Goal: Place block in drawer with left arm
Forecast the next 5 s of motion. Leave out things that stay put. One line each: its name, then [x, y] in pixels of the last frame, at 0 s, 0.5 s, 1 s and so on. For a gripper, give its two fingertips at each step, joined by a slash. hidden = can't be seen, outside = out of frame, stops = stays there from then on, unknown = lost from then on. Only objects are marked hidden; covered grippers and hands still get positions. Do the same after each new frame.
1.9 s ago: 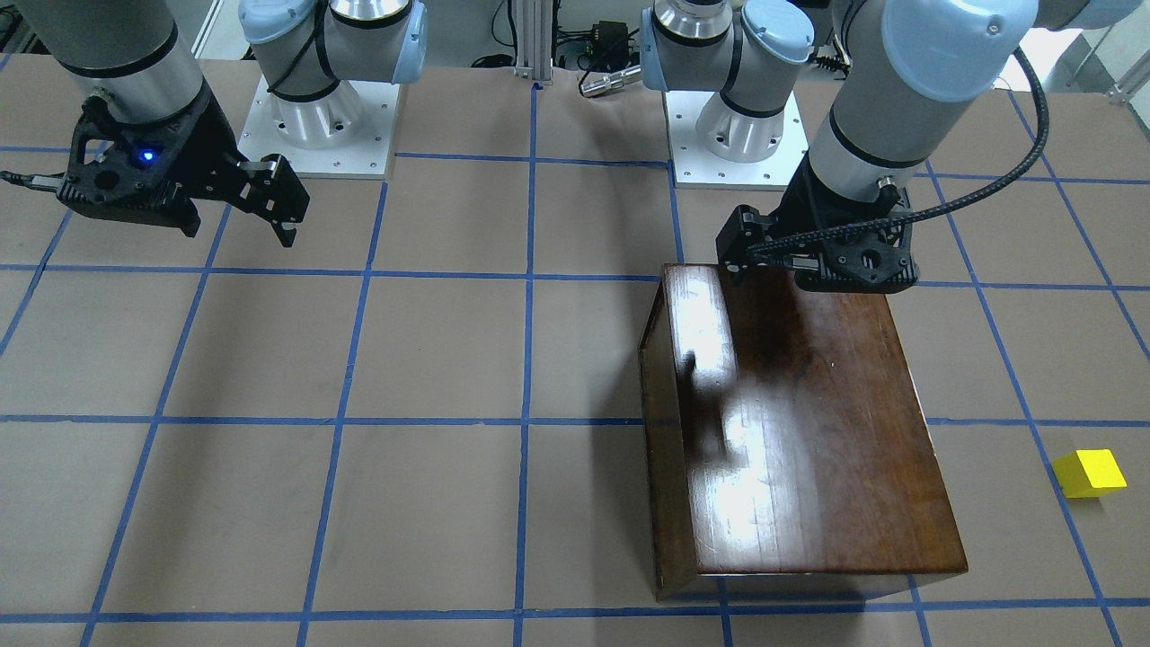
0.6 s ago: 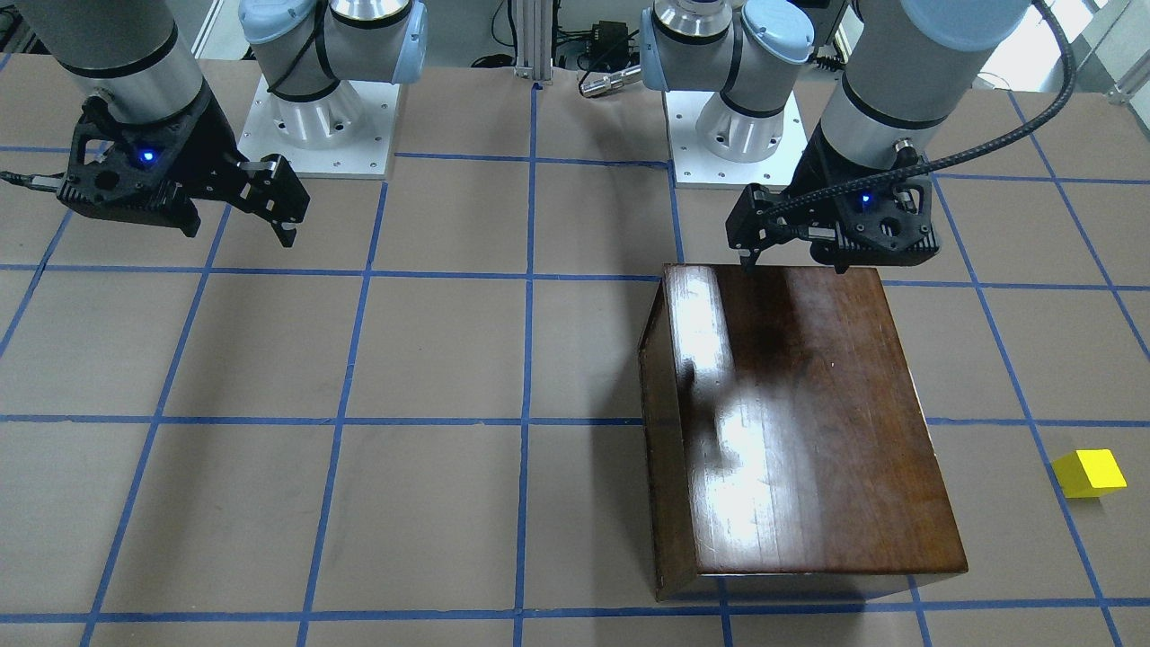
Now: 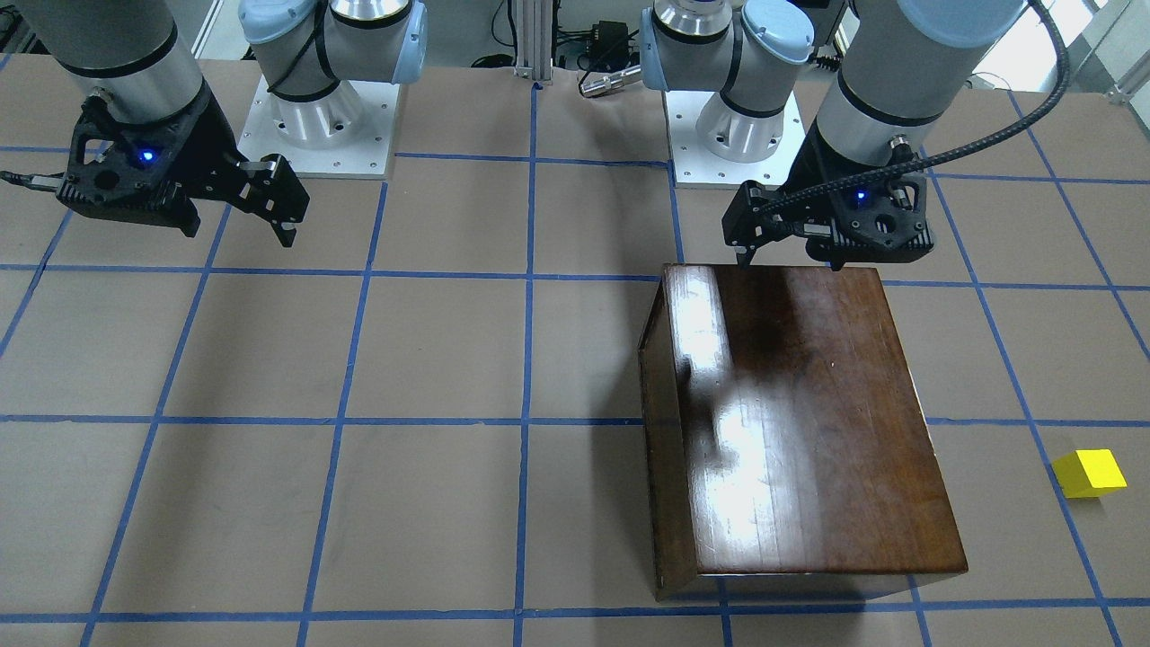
robot's left gripper: [827, 266]/[743, 266] [827, 270]/[743, 270] [870, 281]/[790, 284] [973, 301]/[897, 296] [1050, 325]/[976, 313] [1060, 358]/[995, 342] [1016, 382]/[961, 368] [990, 396]/[937, 385] [970, 404]/[921, 394] [964, 407]/[915, 398] [962, 411]/[913, 402]

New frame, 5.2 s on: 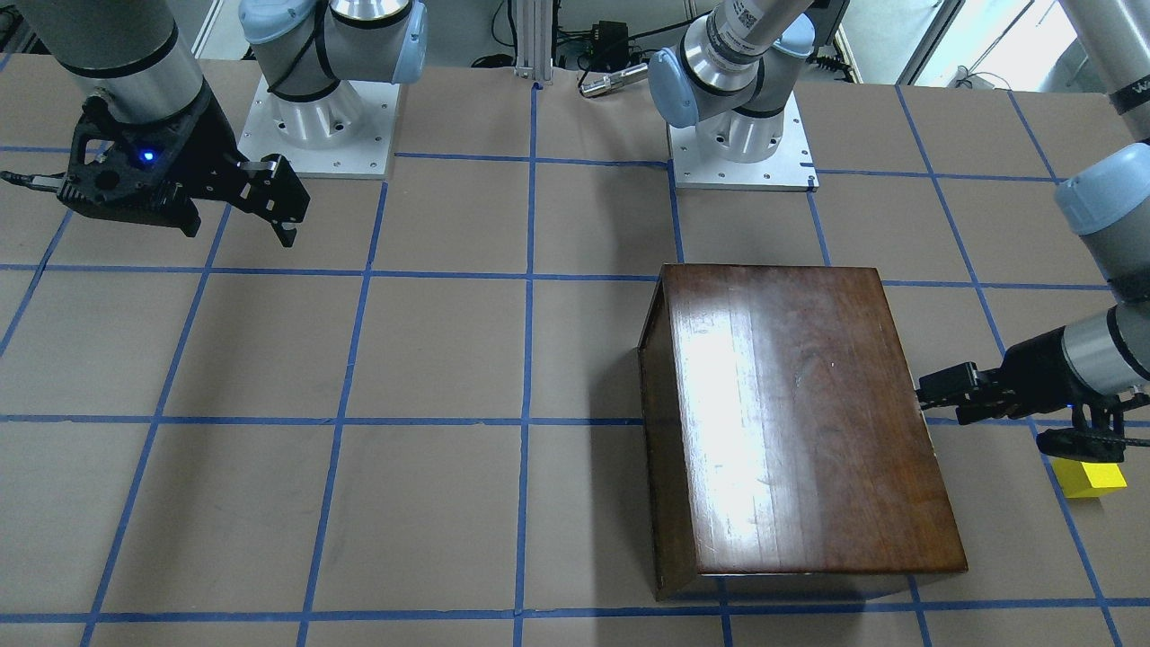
wooden drawer: hidden hidden hidden [819, 426] [827, 426] [835, 426] [842, 426] [850, 426] [861, 426] [872, 426] [883, 426]
robot's left gripper: [955, 416]/[904, 407] [955, 427]/[903, 417] [961, 434]/[907, 421] [973, 438]/[917, 425] [982, 439]/[924, 425] [989, 440]/[931, 424] [997, 440]/[939, 421] [1008, 449]/[948, 427] [1020, 453]/[958, 430] [1029, 454]/[967, 431] [1045, 454]/[982, 430]

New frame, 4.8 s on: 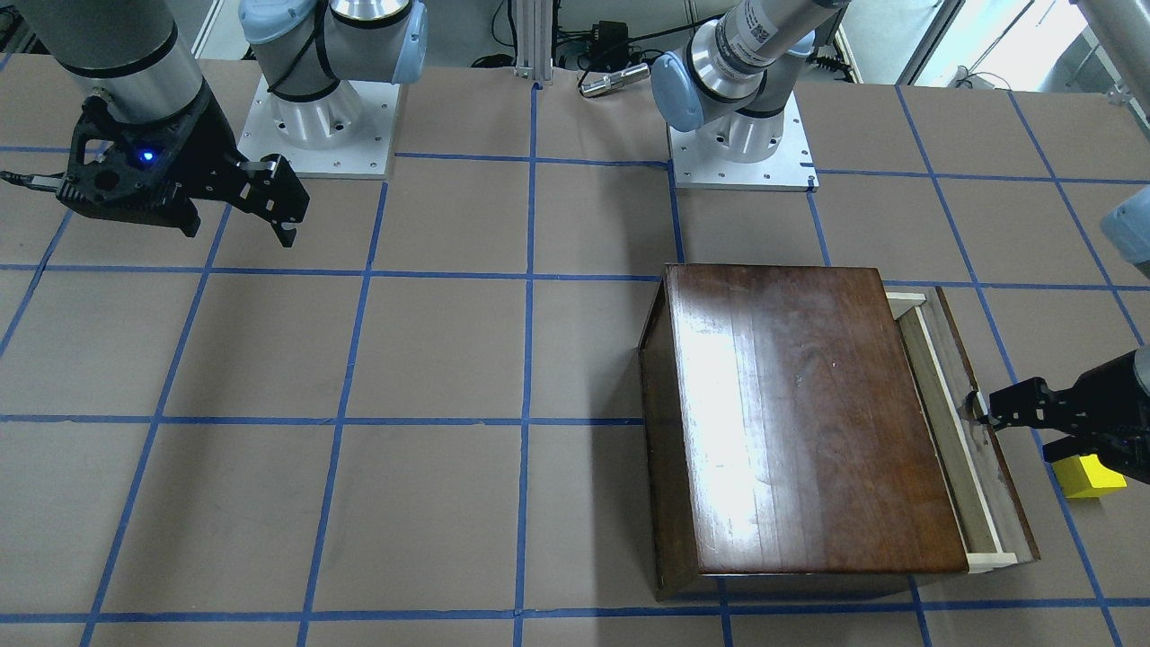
wooden drawer: [879, 426] [890, 426] [901, 426] [911, 426] stops
robot's left gripper: [1042, 454]/[980, 430] [1055, 455]/[991, 430] [1068, 455]/[1003, 430] [1079, 453]/[1014, 428] [1086, 453]/[1021, 427] [1108, 444]/[1040, 420] outside/[1111, 418] outside/[1110, 441] outside/[1095, 459] [1136, 471]/[1077, 468] [1124, 476]/[1072, 475]

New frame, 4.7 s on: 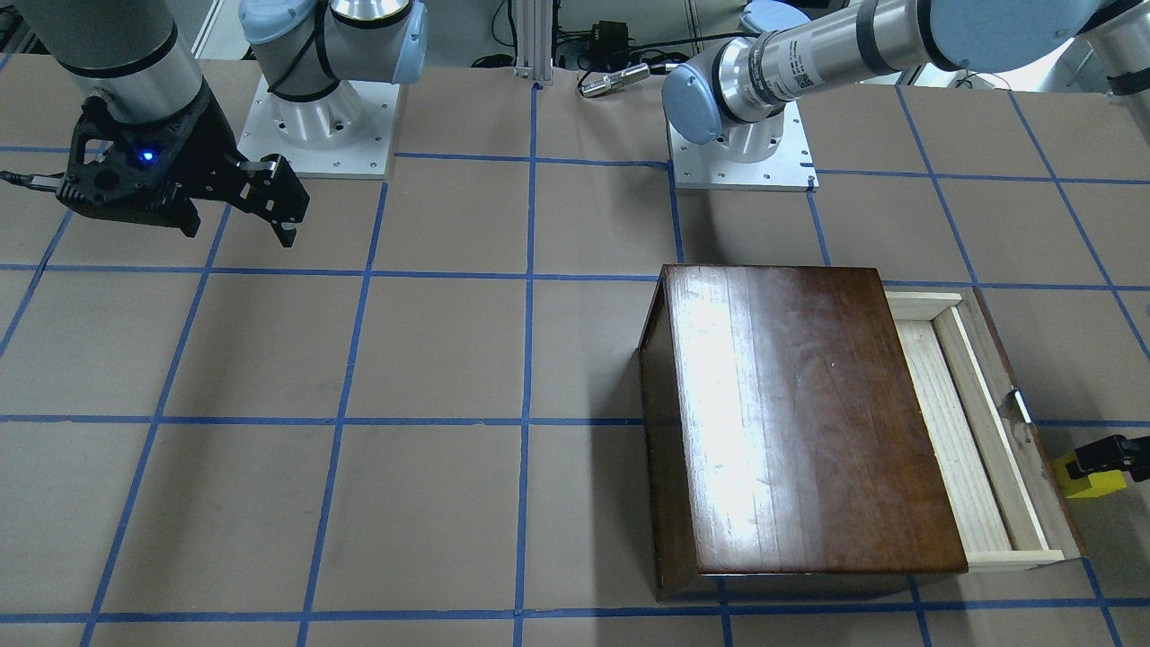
yellow block: [1089, 473] [1109, 458] [1128, 444] [1138, 427] [1107, 407] [1023, 416] [991, 424] [969, 429] [962, 429] stops
robot's left gripper: [1132, 474]/[1074, 472] [1118, 478]/[1077, 477] [1146, 469]/[1110, 467] outside/[1137, 426] [1143, 411]/[1097, 406] [1044, 419]/[1001, 415] [1003, 431]/[964, 427] [977, 434]/[940, 430] [973, 431]/[929, 427] [1002, 415]/[937, 409] [1010, 381]/[937, 374]

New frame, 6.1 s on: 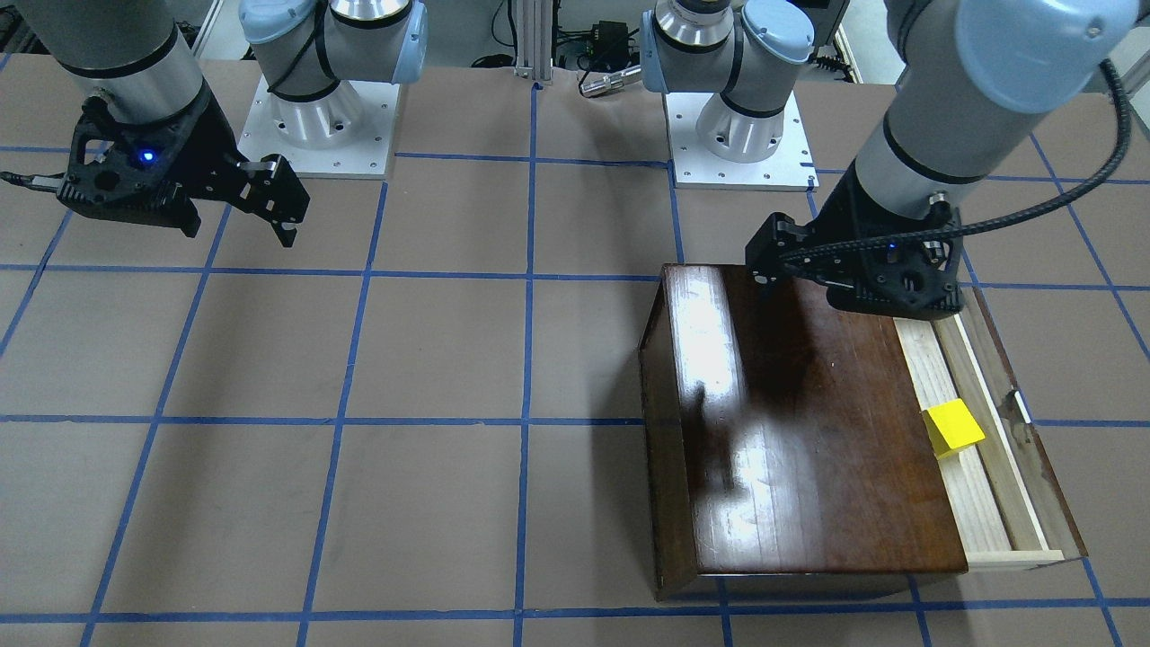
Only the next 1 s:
robot's left gripper: [855, 304]/[767, 294] [820, 272]/[737, 261] [823, 265]/[740, 255]

